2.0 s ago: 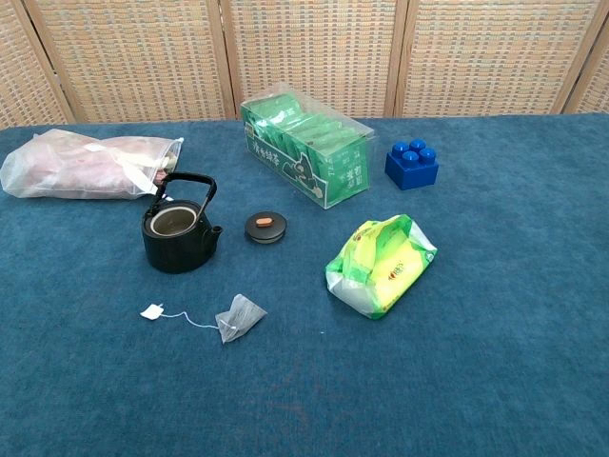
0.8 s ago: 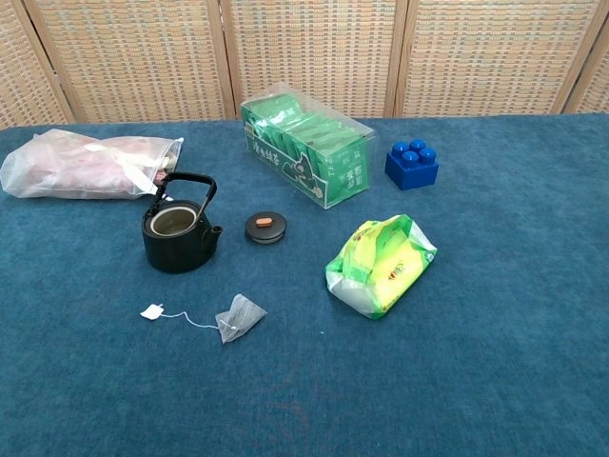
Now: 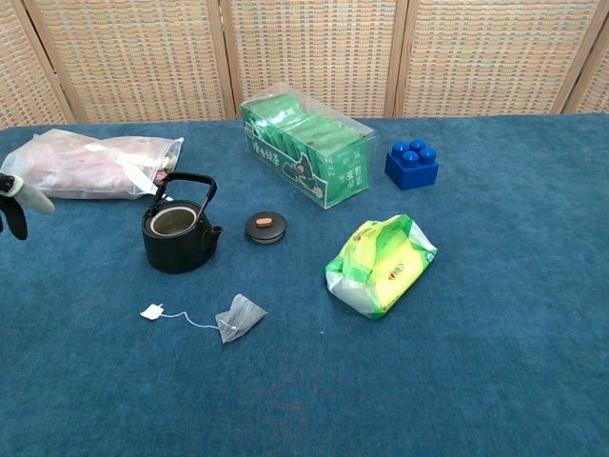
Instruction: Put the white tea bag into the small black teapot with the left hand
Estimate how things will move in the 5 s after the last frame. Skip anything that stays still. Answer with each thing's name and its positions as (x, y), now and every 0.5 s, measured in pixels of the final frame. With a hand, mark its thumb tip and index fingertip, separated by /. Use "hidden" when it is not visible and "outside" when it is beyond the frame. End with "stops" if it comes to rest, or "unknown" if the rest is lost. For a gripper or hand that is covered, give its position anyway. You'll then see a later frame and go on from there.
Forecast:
left robot hand: (0, 262)/(52, 210) (67, 268)/(99, 245) (96, 279)/(120, 261) (115, 296)/(136, 278) (131, 307)/(150, 288) (136, 317)/(151, 300) (141, 326)/(155, 308) (147, 325)/(159, 310) (153, 324)/(161, 311) (159, 321)/(162, 313) (166, 317)/(166, 312)

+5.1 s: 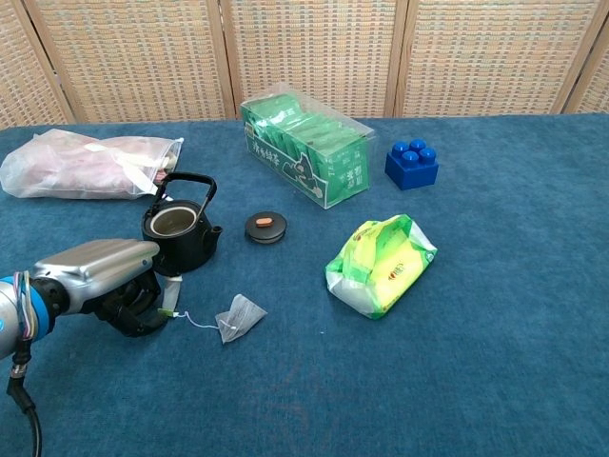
white tea bag: (239, 318) (239, 318) (235, 301) (199, 228) (206, 207) (206, 229) (193, 226) (173, 214) (159, 209) stops
left robot hand: (167, 316)/(167, 312) (165, 275)/(165, 271) (165, 198)/(166, 193) (168, 127)/(169, 122) (154, 79)/(154, 73) (146, 99)/(145, 94) (130, 102)/(129, 97) (117, 93)/(116, 88) (111, 111)/(110, 107) (123, 171)/(123, 167) (117, 238)/(117, 235)

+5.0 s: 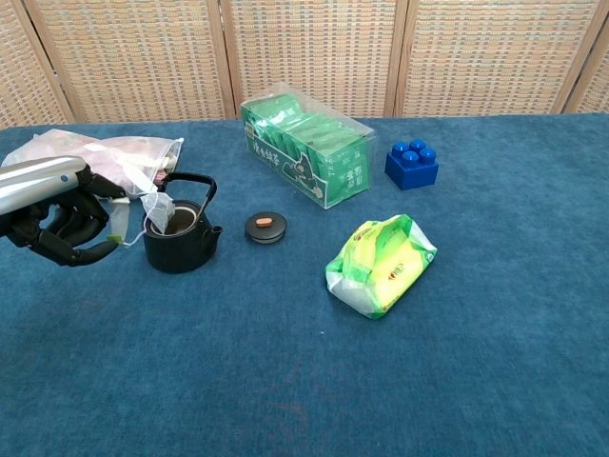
white tea bag: (159, 209) (159, 209) (159, 209) (159, 209) (165, 214) (171, 220) (169, 222) (169, 222) (170, 222) (174, 222) (182, 224)
left robot hand: (117, 243)/(117, 239) (104, 244)/(139, 209) (66, 234)/(128, 197) (69, 235)/(140, 205) (96, 245)/(162, 218) (107, 245)/(171, 216) (86, 225)/(157, 187) (66, 228)/(140, 187) (97, 254)/(162, 221) (105, 259)/(167, 228) (104, 249)/(167, 214)

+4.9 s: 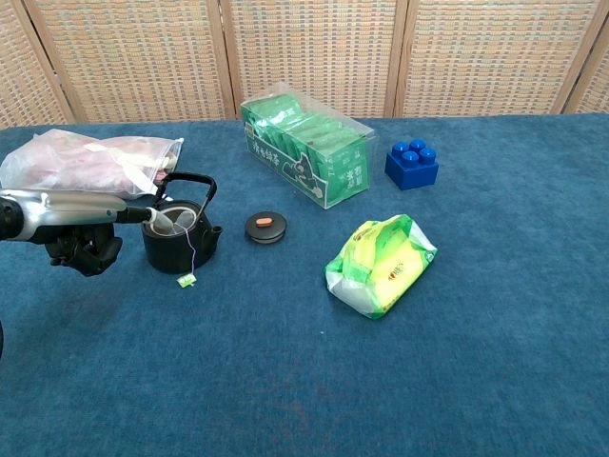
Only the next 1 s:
left robot hand: (110, 258)/(172, 228) (77, 211)/(146, 160) outside

